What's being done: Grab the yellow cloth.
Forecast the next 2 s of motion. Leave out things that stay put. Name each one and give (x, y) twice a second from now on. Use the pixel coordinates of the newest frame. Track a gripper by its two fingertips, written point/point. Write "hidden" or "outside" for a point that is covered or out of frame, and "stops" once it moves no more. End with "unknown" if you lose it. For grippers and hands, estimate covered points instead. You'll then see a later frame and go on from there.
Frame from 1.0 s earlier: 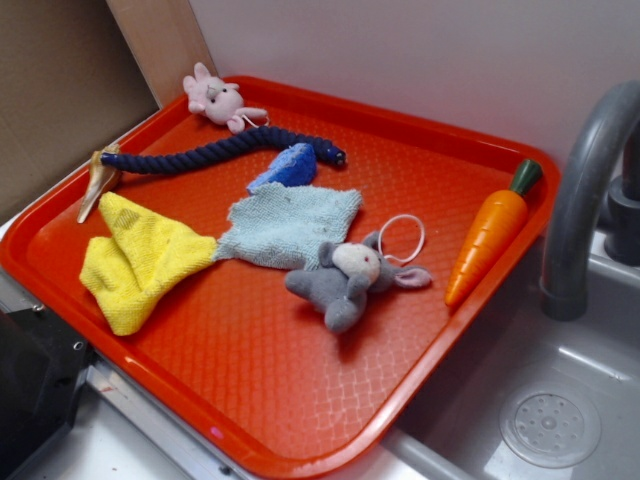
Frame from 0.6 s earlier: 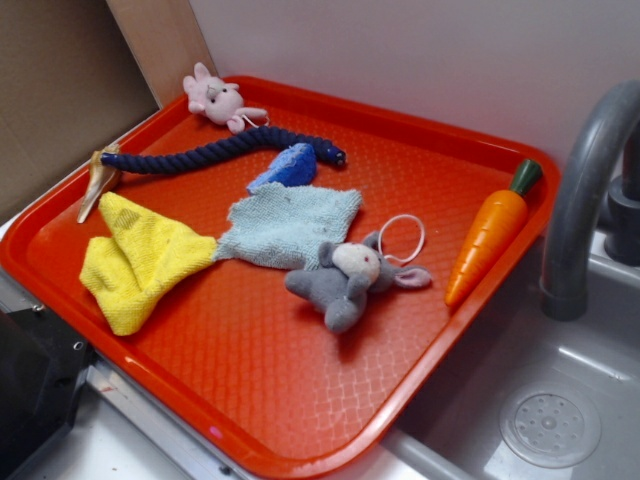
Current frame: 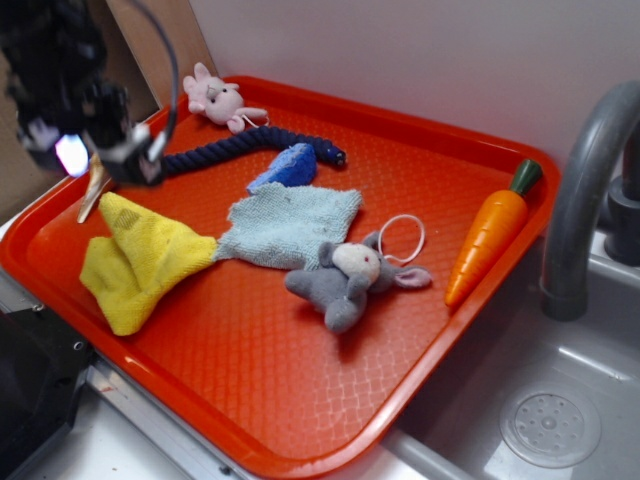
yellow cloth: (140, 260) (141, 266) (141, 269) (138, 271) (103, 220)
robot's right gripper: (83, 157)/(144, 165) (134, 243)/(182, 258) (154, 246)/(179, 258) (155, 250)/(170, 257) (116, 194)/(131, 201)

